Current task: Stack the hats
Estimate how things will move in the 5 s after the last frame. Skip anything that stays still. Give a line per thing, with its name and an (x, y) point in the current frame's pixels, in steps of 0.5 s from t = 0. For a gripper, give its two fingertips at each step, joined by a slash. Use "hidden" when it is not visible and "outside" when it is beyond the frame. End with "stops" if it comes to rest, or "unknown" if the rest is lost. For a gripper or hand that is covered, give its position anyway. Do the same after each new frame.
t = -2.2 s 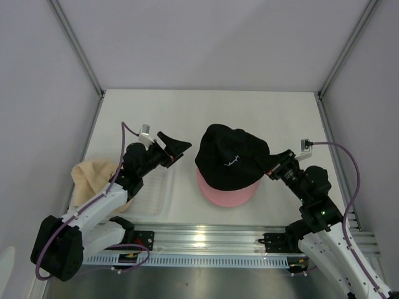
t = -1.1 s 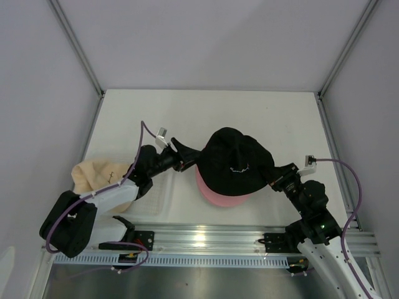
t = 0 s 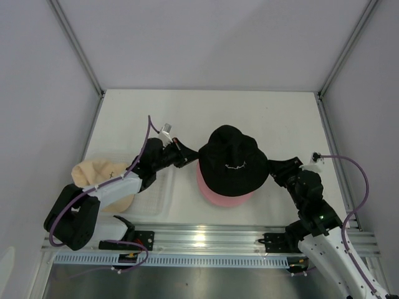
pink bucket hat: (228, 172) (228, 172) (228, 170) (227, 168) (227, 167) (226, 167) (226, 166) (225, 166) (225, 165) (226, 163) (228, 159)
robot's left gripper: (201, 154)/(201, 154) (199, 152)/(199, 152) (201, 147)/(201, 147) (202, 144)/(202, 144) (197, 139)/(197, 139) (198, 150)/(198, 150) (197, 152)/(197, 152) (183, 150)/(190, 148) (190, 164)/(196, 161) (204, 169)/(204, 169) (201, 167)/(201, 167)
robot's right gripper: (268, 161)/(272, 164) (263, 155)/(271, 163) (256, 152)/(258, 160) (257, 154)/(257, 154) (261, 149)/(261, 149) (262, 157)/(262, 157) (260, 161)/(260, 161) (263, 162)/(263, 162) (261, 168)/(261, 168) (259, 167)/(260, 169) (263, 157)/(269, 166)

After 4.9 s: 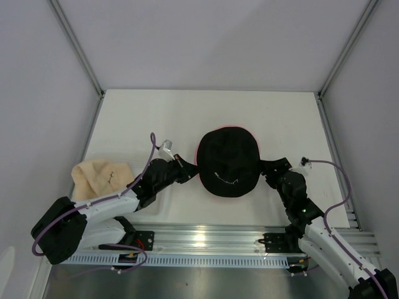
black bucket hat: (228, 162) (227, 157) (228, 154) (228, 154) (227, 153) (226, 154) (225, 153) (229, 153) (232, 154) (233, 154) (234, 157)
pink bucket hat: (228, 160) (230, 155) (232, 153) (232, 152) (231, 152) (230, 153) (229, 156) (232, 157) (233, 158) stops
robot's left gripper: (201, 168)/(201, 168) (200, 160)/(200, 160) (202, 141)/(202, 141) (206, 139)/(206, 139) (205, 138)/(205, 138) (204, 136)/(204, 136) (202, 135)/(202, 135) (177, 132)/(192, 126) (190, 153)/(197, 147) (203, 149)/(203, 149) (208, 158)/(208, 158)
robot's right gripper: (260, 160)/(266, 169) (263, 147)/(269, 155) (265, 128)/(273, 133) (246, 131)/(254, 135) (246, 135)/(254, 140) (252, 139)/(252, 139) (254, 145)/(254, 145) (261, 154)/(261, 154) (262, 157)/(262, 157) stops

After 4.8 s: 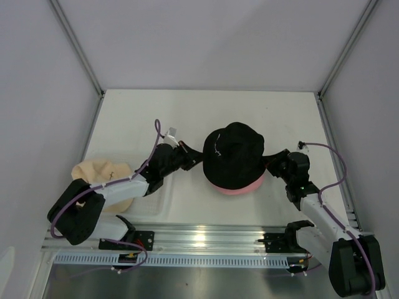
beige bucket hat: (102, 185) (102, 185) (102, 185) (101, 186) (101, 186) (101, 186) (104, 183) (140, 134) (206, 118) (224, 123) (225, 142)
robot's left gripper: (207, 156)/(207, 156) (208, 160)/(208, 160) (205, 162)/(205, 161) (165, 137)/(183, 131) (93, 176)/(107, 156) (83, 185)/(92, 168) (94, 164)/(94, 164) (129, 121)/(129, 121) (188, 101)/(188, 101) (208, 107)/(208, 107) (196, 124)/(200, 124)
robot's right gripper: (262, 157)/(262, 157) (263, 156)/(263, 156) (261, 151)/(267, 156) (273, 130)/(290, 141) (268, 129)/(285, 139) (262, 128)/(277, 137) (262, 120)/(277, 130) (264, 100)/(276, 107) (252, 105)/(259, 111) (249, 113)/(252, 117) (254, 125)/(254, 125)

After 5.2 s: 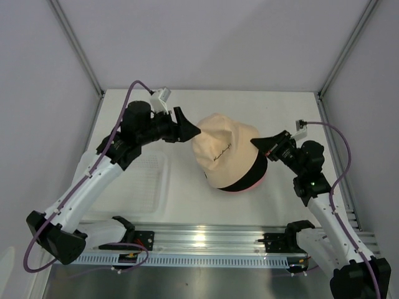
pink bucket hat: (235, 159) (233, 158) (229, 156) stops
beige bucket hat: (226, 151) (233, 152) (235, 154) (236, 154) (238, 154) (237, 154) (237, 154) (238, 153) (239, 153) (235, 151) (235, 151)
robot's left gripper: (187, 130)/(200, 130) (171, 145)/(185, 139) (194, 141)/(199, 136) (201, 146)/(205, 142) (206, 148)/(208, 146) (206, 146)/(209, 143) (203, 145)/(206, 142) (203, 143)/(206, 141) (202, 141)/(205, 140) (194, 141)/(199, 139) (202, 145)/(205, 142)
robot's right gripper: (253, 139)/(253, 139) (263, 149)/(263, 149) (261, 155)/(261, 155) (261, 155)/(261, 155) (261, 155)/(261, 155) (261, 156)/(261, 156) (262, 157)/(262, 157) (261, 156)/(261, 156) (261, 157)/(261, 157) (262, 151)/(262, 151) (262, 151)/(262, 151)

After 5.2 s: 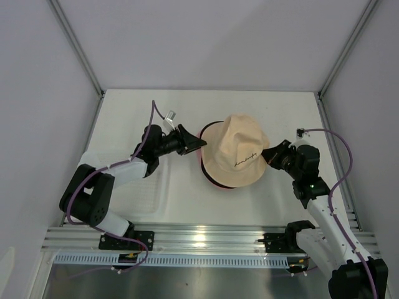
black bucket hat: (232, 154) (230, 153) (227, 152) (224, 153) (222, 153) (222, 152) (222, 151) (221, 151) (217, 151) stops
pink bucket hat: (229, 155) (228, 154) (226, 153) (224, 154) (223, 154) (223, 153) (223, 153) (221, 153) (217, 154) stops
beige bucket hat: (236, 151) (233, 151) (229, 149) (225, 150) (223, 150) (223, 149) (223, 148) (222, 148) (217, 148) stops
robot's left gripper: (204, 145)/(206, 142) (203, 145)/(203, 145) (201, 146)/(201, 146) (196, 150)/(196, 150) (191, 148)/(191, 148) (194, 139)/(194, 139) (194, 140)/(194, 140) (192, 140)/(192, 140) (188, 138)/(188, 138) (176, 141)/(185, 139) (154, 128)/(174, 124)
robot's right gripper: (262, 151)/(262, 151) (261, 150)/(261, 150) (254, 149)/(254, 149) (253, 152)/(264, 157) (262, 129)/(272, 136) (248, 123)/(256, 129) (245, 126)/(251, 132) (248, 132)/(248, 132) (240, 143)/(240, 143) (244, 145)/(245, 145) (275, 107)/(295, 116)

